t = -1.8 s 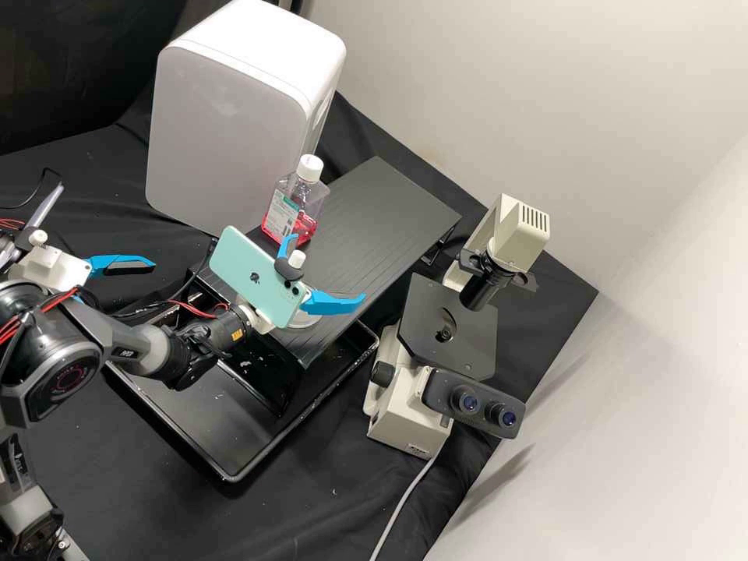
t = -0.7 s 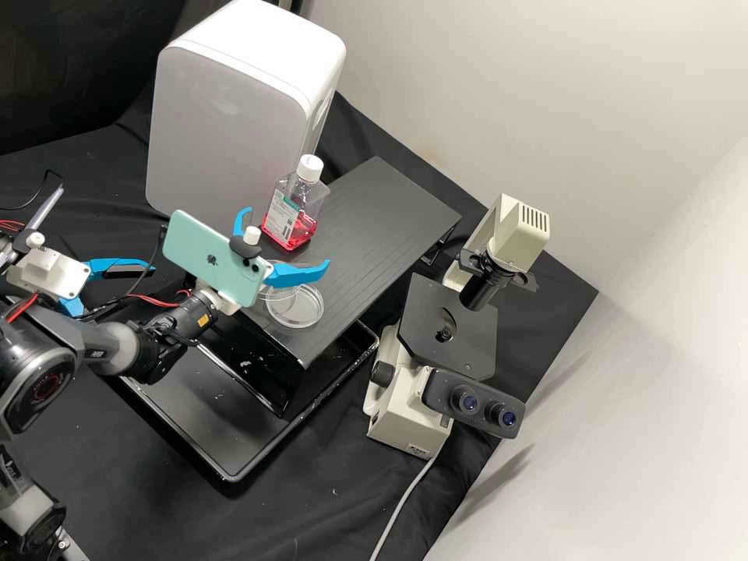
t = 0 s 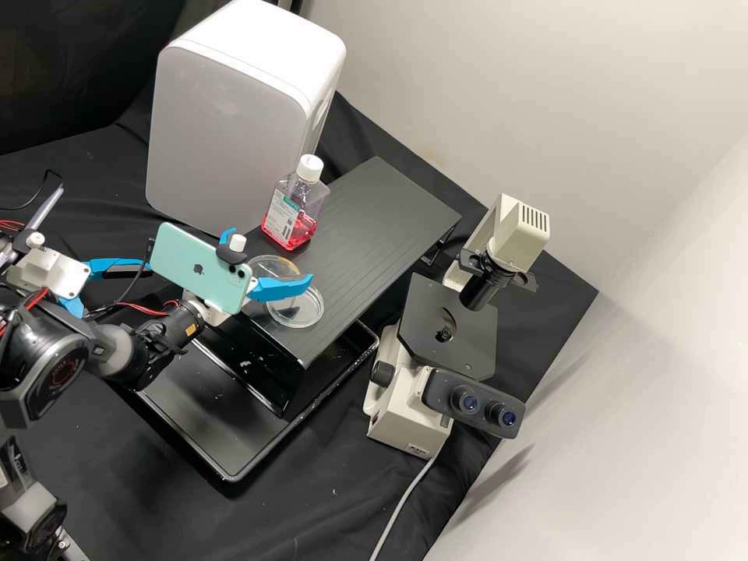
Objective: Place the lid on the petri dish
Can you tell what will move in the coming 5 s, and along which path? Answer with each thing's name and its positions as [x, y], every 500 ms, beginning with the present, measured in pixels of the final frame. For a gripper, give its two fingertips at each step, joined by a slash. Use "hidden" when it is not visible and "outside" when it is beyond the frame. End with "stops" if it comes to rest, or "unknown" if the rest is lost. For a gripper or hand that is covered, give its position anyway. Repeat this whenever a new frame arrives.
robot's right gripper: [306, 279]/[232, 233] [307, 281]/[235, 235] [314, 272]/[241, 221] [308, 287]/[237, 238] [310, 294]/[240, 244] [300, 301]/[230, 253] [293, 292]/[243, 257] [297, 296]/[248, 259] [299, 295]/[250, 257] [313, 310]/[267, 265] [316, 312]/[271, 266]

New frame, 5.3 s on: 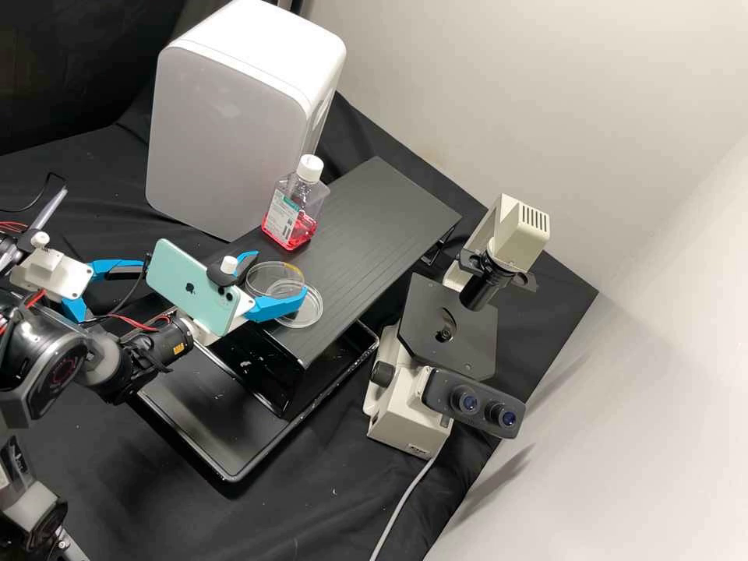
clear petri dish lid: [276, 285] [278, 287] [287, 294] [290, 297] stops
robot's right gripper: [297, 296]/[248, 260] [306, 301]/[259, 259] [315, 312]/[269, 267] [313, 318]/[268, 272] [313, 325]/[268, 279] [314, 323]/[273, 271] [315, 324]/[271, 275] [310, 325]/[265, 276] [310, 328]/[266, 280] [316, 340]/[254, 272] [320, 343]/[259, 274]

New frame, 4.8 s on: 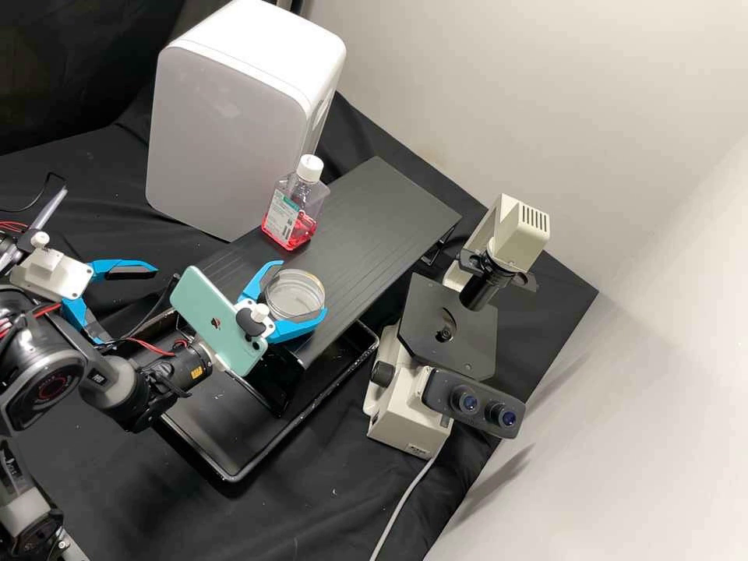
clear petri dish lid: [294, 293] [291, 294] [286, 296] [280, 296] stops
robot's right gripper: [312, 325]/[269, 276] [310, 326]/[265, 278] [310, 328]/[265, 279] [319, 342]/[257, 274] [319, 346]/[260, 276] [314, 344]/[253, 272] [305, 312]/[234, 247] [304, 336]/[241, 271] [305, 331]/[241, 269] [301, 320]/[254, 276] [300, 319]/[253, 275]

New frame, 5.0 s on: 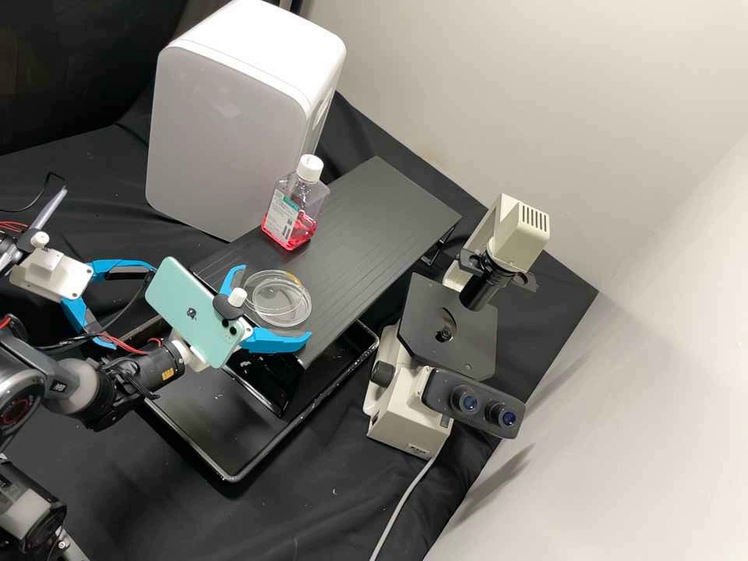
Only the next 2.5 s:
robot's right gripper: [304, 336]/[241, 271] [305, 331]/[241, 269] [301, 320]/[254, 276] [300, 319]/[254, 275] [306, 329]/[242, 267] [304, 326]/[239, 264]

